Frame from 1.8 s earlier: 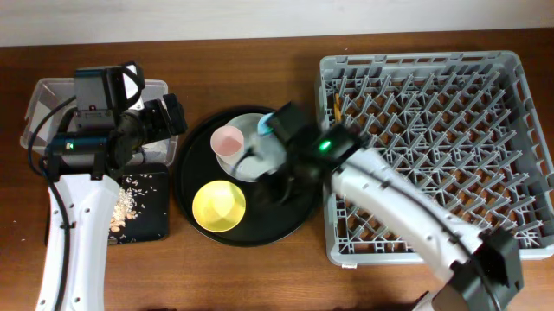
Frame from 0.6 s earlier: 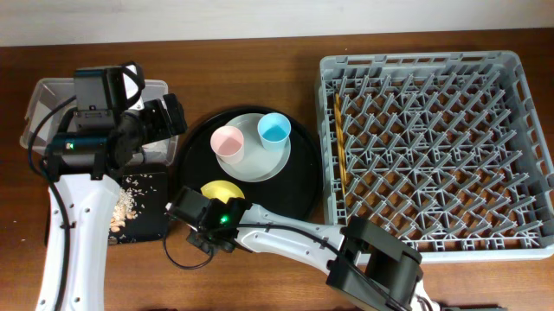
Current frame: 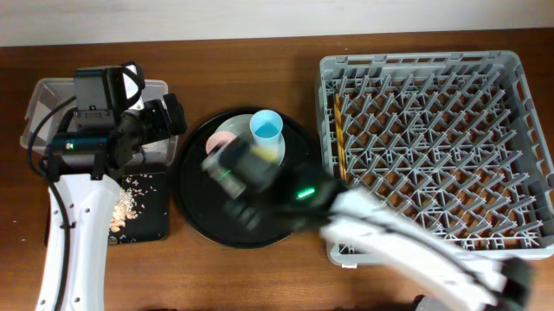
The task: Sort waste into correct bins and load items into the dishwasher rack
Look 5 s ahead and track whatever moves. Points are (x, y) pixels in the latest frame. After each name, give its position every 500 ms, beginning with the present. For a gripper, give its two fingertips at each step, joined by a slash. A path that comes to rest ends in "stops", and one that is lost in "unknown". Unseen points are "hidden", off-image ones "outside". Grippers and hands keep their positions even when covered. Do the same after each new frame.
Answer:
yellow bowl: (258, 164) (340, 67) (339, 73) (338, 79) (353, 78) (356, 75) (361, 79) (370, 92) (375, 104) stops
right gripper: (241, 181)/(246, 186) (340, 72)/(343, 75) (342, 74)/(344, 78) (344, 76)/(345, 80) (361, 71)/(362, 75) (365, 63)/(365, 67) (371, 67)/(372, 71) (400, 74)/(401, 80) (437, 73)/(438, 83) (382, 69)/(386, 81) (296, 109)/(304, 122)

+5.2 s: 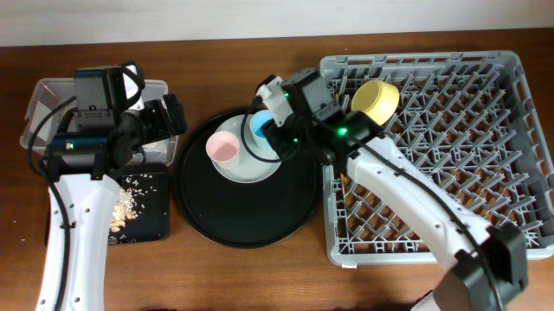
blue cup: (266, 129) hidden hidden hidden (314, 134) (320, 137) (317, 148) (305, 180) (303, 193) (303, 189) (303, 186)
right gripper: (267, 135)/(277, 147) (265, 137)/(273, 146) (263, 139)/(269, 145) (291, 134)/(297, 139) (319, 133)/(323, 138) (335, 141)/(338, 145) (327, 154)/(328, 159) (305, 173)/(311, 177) (291, 195)/(301, 199) (290, 199)/(300, 204) (289, 202)/(299, 207)

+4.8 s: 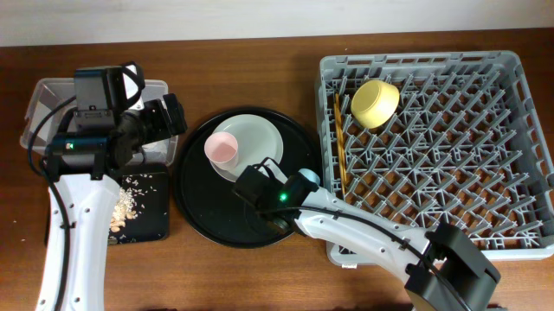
blue cup: (303, 187) (301, 185) (297, 184) (288, 188) (289, 194) hidden hidden hidden hidden (310, 134) (295, 135)
right gripper: (289, 202)/(299, 207) (289, 201)/(299, 207) (290, 197)/(299, 203) (292, 182)/(301, 197) (301, 183)/(308, 197) (297, 191)/(306, 202) (286, 198)/(299, 206) (282, 201)/(292, 207) (292, 183)/(298, 187) (316, 136)/(320, 141) (337, 141)/(340, 146)

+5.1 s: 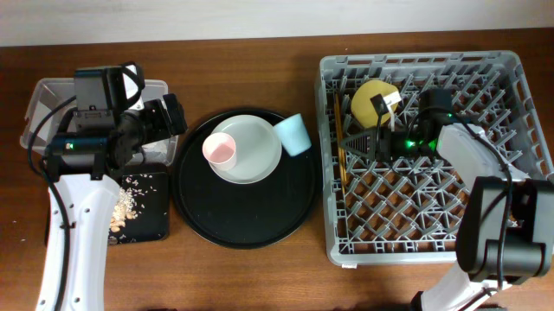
pink cup: (220, 151) (220, 151) (220, 151) (220, 151) hidden (291, 127) (307, 129) (334, 131) (336, 131) (333, 128) (343, 129)
right gripper: (340, 142)/(343, 147) (315, 153)/(321, 161) (264, 158)/(273, 170) (220, 165)/(230, 173) (223, 164)/(229, 169) (265, 146)/(269, 150) (311, 133)/(314, 137) (344, 130)/(345, 134) (345, 133)/(347, 137) (341, 133)/(343, 137) (344, 148)/(351, 144)

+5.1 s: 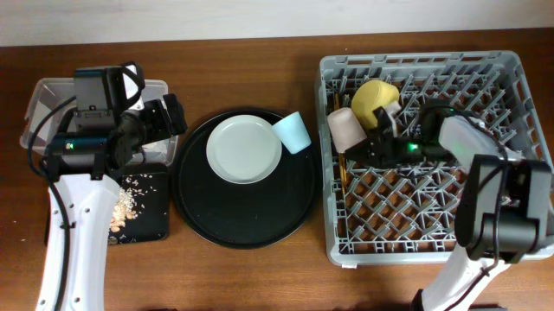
blue cup: (292, 133) (292, 133) (290, 133) (289, 133) (288, 133) (286, 134) (293, 136) (313, 141) (346, 182) (375, 221) (369, 214)
pink cup: (346, 130) (353, 145) (353, 145) (353, 145) (354, 146) (354, 148) (355, 149) hidden hidden (355, 149) (355, 149)
right gripper: (345, 152)/(353, 146) (361, 144)/(366, 148) (329, 144)/(336, 148) (296, 143)/(306, 148) (277, 143)/(287, 149) (278, 144)/(286, 149) (289, 147)/(295, 151) (315, 154)/(320, 158) (344, 191)/(350, 191) (365, 225)/(373, 222) (336, 199)/(346, 197)

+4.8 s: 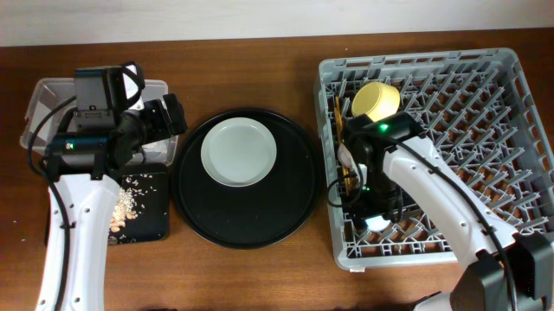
blue cup: (374, 215) (364, 213) (356, 212) stops
pale grey plate: (239, 152) (239, 152) (239, 152) (240, 153) (267, 156) (382, 133) (388, 142) (394, 151) (399, 159) stops
right gripper: (358, 222)/(369, 216) (311, 173)/(319, 176) (269, 134)/(275, 144) (265, 153)/(271, 158) (287, 149)/(293, 152) (387, 139)/(393, 142) (390, 144)/(397, 147) (393, 150)/(400, 152) (392, 152)/(398, 154) (360, 131)/(366, 139) (340, 116)/(346, 131)

